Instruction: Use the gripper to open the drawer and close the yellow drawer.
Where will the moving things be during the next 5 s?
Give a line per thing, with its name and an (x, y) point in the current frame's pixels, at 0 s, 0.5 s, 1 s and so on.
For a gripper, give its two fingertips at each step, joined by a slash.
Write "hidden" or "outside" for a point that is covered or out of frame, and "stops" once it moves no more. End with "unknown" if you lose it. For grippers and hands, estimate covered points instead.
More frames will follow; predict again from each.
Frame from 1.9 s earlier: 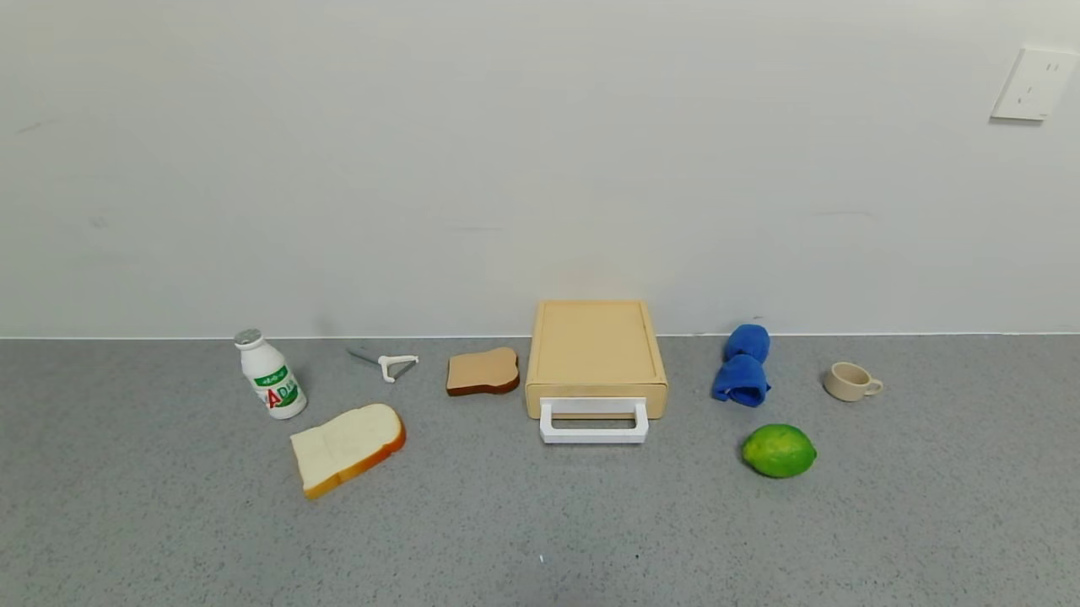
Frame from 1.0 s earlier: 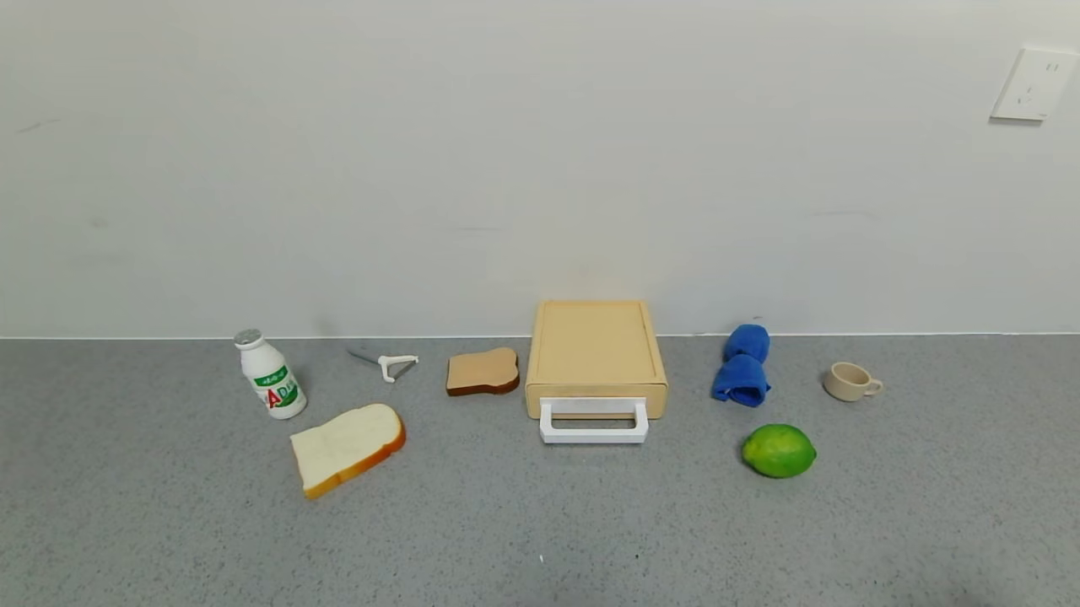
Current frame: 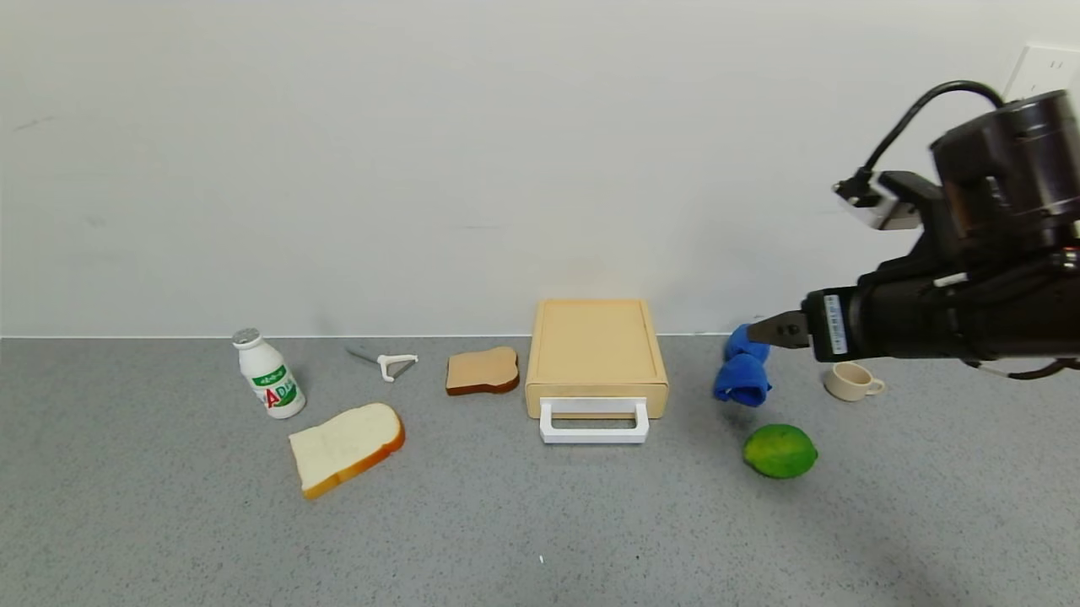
robot's right gripper: (753, 338)/(840, 328) (627, 366)/(708, 360) (574, 398)/(647, 393) (560, 408)/(630, 406) (557, 416)/(626, 412) (551, 426)/(618, 413) (552, 434)/(618, 417) (554, 438)/(619, 419) (560, 436)/(622, 410) stops

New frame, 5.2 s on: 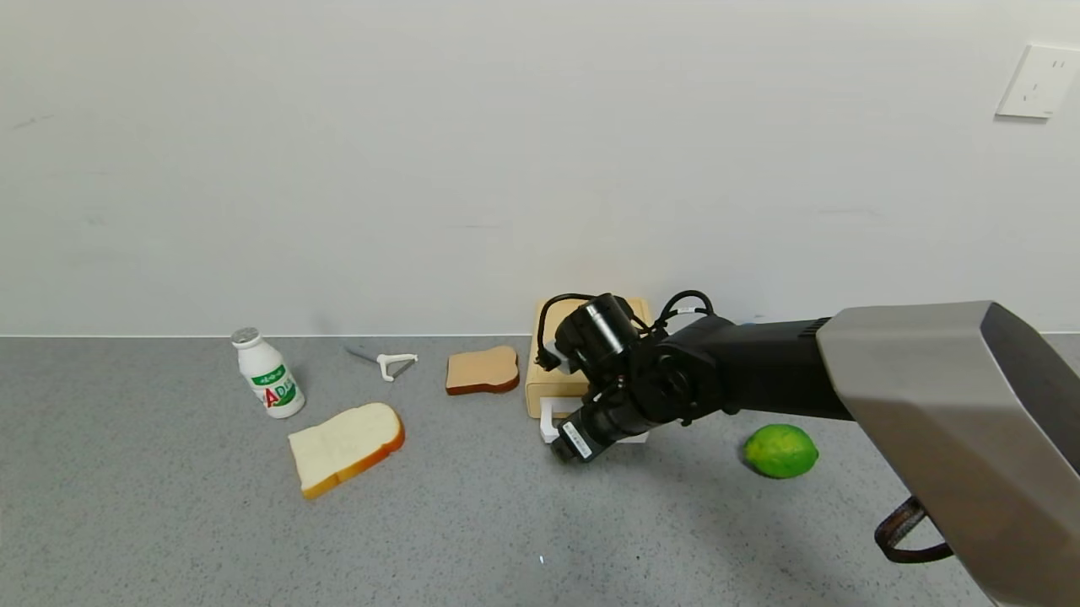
yellow drawer with white handle: (596, 366) (596, 366) (596, 366) (596, 366) (596, 375) (596, 383) (597, 395) (598, 408) (600, 423) (600, 439) (601, 454)
robot's right gripper: (560, 449)/(615, 408) (561, 454)/(616, 413) (558, 458)/(612, 417) (555, 463)/(612, 426) (559, 475)/(620, 442) (559, 487)/(623, 457) (561, 497)/(629, 469) (562, 517)/(632, 486) (566, 545)/(639, 512) (559, 569)/(637, 533) (558, 583)/(637, 544)

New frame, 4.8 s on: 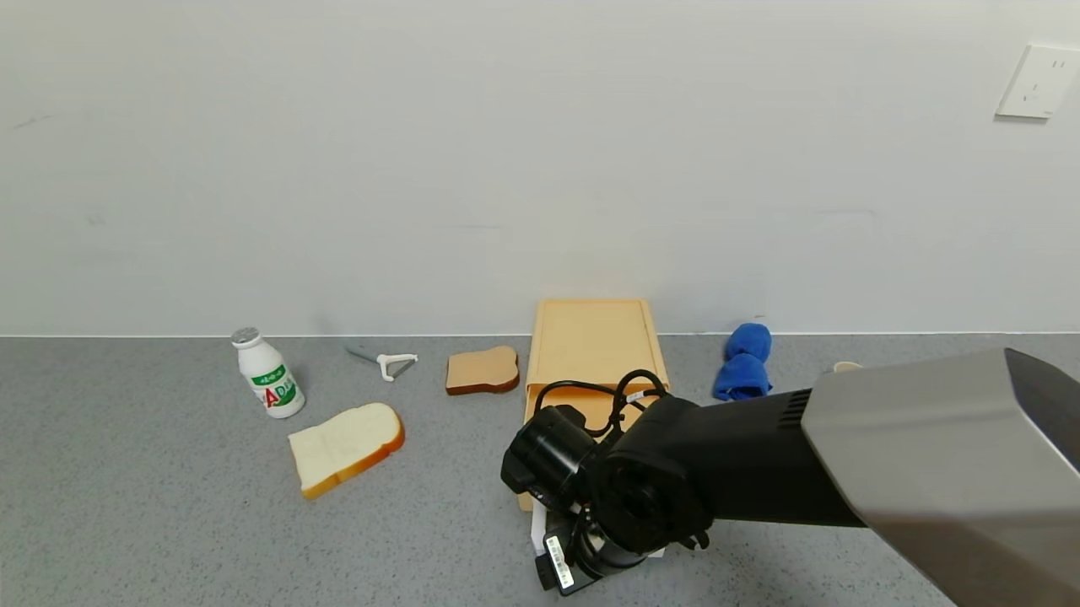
robot's right gripper: (557, 576)/(636, 538) (558, 587)/(638, 547) (556, 564)/(642, 524) (605, 492)/(692, 451) (672, 419)/(744, 390) (717, 401)/(788, 380) (721, 407)/(792, 385) (706, 418)/(788, 401) (636, 477)/(728, 461) (583, 534)/(676, 515) (569, 548)/(659, 527)

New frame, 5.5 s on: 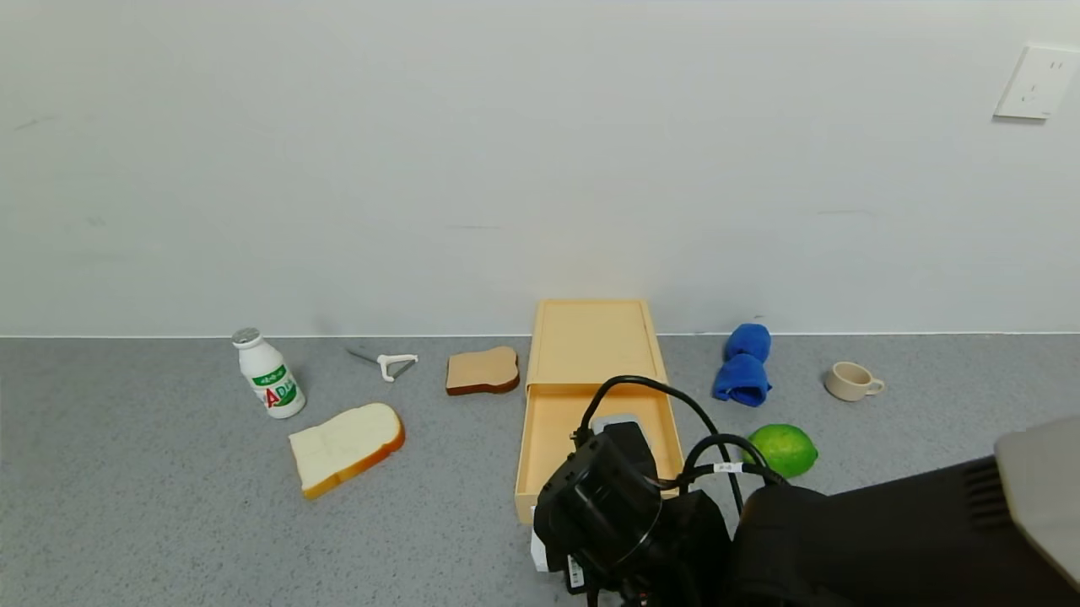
yellow drawer with white handle: (601, 460) (601, 460) (601, 460) (601, 452) (601, 445) (601, 439) (600, 431) (599, 418) (599, 405) (598, 393) (597, 381)
robot's right gripper: (559, 531)/(647, 513) (553, 528)/(639, 515) (558, 522)/(643, 513) (556, 512)/(639, 504) (552, 503)/(634, 496) (547, 492)/(628, 487) (540, 486)/(620, 481) (535, 471)/(614, 469) (535, 455)/(610, 454) (538, 435)/(610, 437) (538, 422)/(607, 424)

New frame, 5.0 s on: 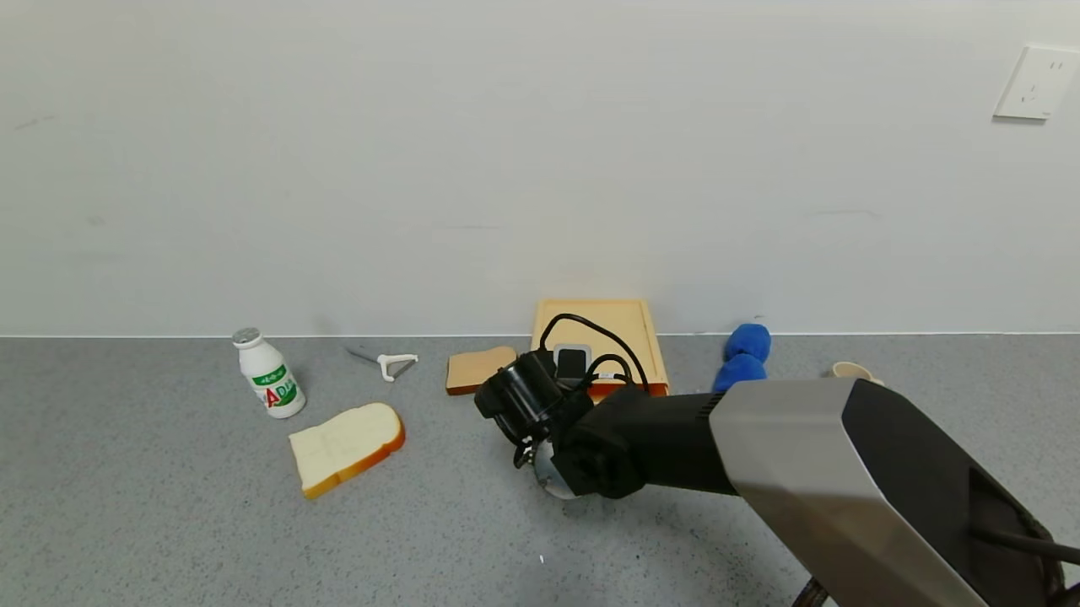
robot's right gripper: (538, 422)/(607, 424) (544, 418)/(612, 419) (538, 407)/(606, 408) (542, 402)/(608, 402) (542, 400)/(609, 400) (547, 376)/(624, 374) (634, 343)/(721, 332) (816, 321)/(912, 308) outside outside outside

